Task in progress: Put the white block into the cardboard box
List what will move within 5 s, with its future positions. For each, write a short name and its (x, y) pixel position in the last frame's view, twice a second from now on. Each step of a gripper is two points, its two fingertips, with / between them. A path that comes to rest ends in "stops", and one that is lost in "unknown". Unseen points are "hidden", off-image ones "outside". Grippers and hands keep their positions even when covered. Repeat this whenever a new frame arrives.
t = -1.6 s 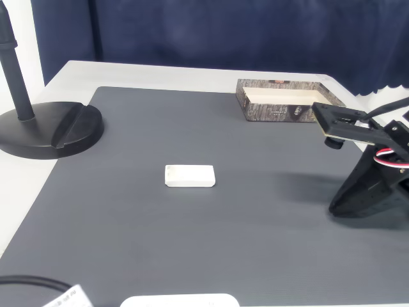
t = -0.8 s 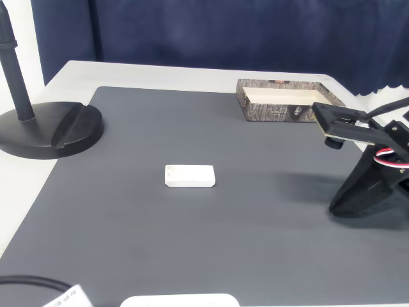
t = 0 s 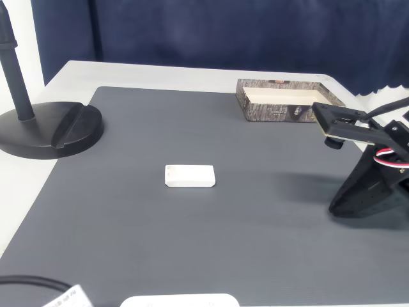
black robot gripper: (334, 214)/(330, 209) (334, 214)/(330, 209) (334, 214)/(330, 209) (331, 209)/(328, 205) (317, 188)/(314, 184) (299, 169)/(296, 164) (265, 157)/(262, 152) (235, 148)/(232, 143) (216, 150)/(212, 146) (197, 152)/(193, 148) (196, 154)/(192, 150)

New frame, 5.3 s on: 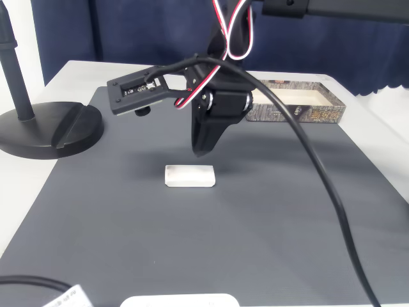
white block: (190, 176) (190, 176) (190, 176) (190, 176) (190, 176) (190, 176) (190, 176) (191, 176) (200, 168) (223, 146) (246, 123)
black robot gripper: (199, 155)/(195, 151) (206, 171)/(197, 149) (207, 180)/(195, 152) (207, 187)/(193, 156) (202, 193)/(188, 160) (197, 194)/(185, 163) (193, 194)/(182, 166) (191, 191)/(183, 167) (200, 179)/(193, 160) (223, 155)/(216, 138) (245, 132)/(239, 116)

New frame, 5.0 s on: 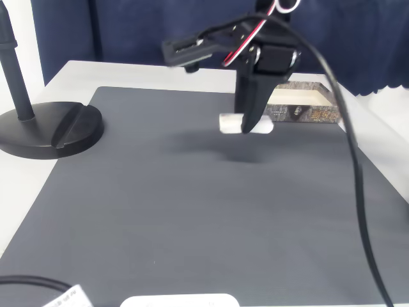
white block: (246, 123) (264, 106) (282, 89) (294, 77) (296, 76) (292, 81) (288, 85) (286, 91) (284, 98) (284, 100) (283, 102)
black robot gripper: (245, 132)/(239, 116) (263, 113)/(258, 100) (281, 95)/(278, 84) (293, 83)/(291, 74) (295, 83)/(292, 73) (291, 87)/(287, 76) (288, 91)/(282, 79) (286, 97)/(280, 85) (285, 104)/(279, 91) (288, 105)/(279, 92) (291, 106)/(280, 93)

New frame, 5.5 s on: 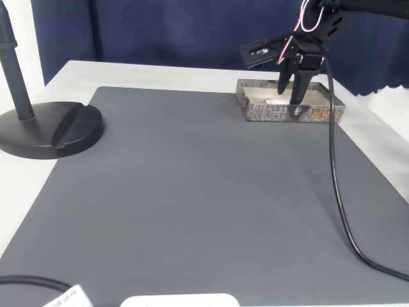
black robot gripper: (293, 107)/(280, 93) (291, 91)/(283, 82) (288, 75)/(286, 71) (282, 86)/(279, 82) (275, 98)/(272, 93) (308, 138)/(304, 134) (341, 179)/(337, 174) (353, 194)/(348, 189) (354, 202)/(350, 196) (347, 209)/(343, 203) (341, 215)/(337, 210)

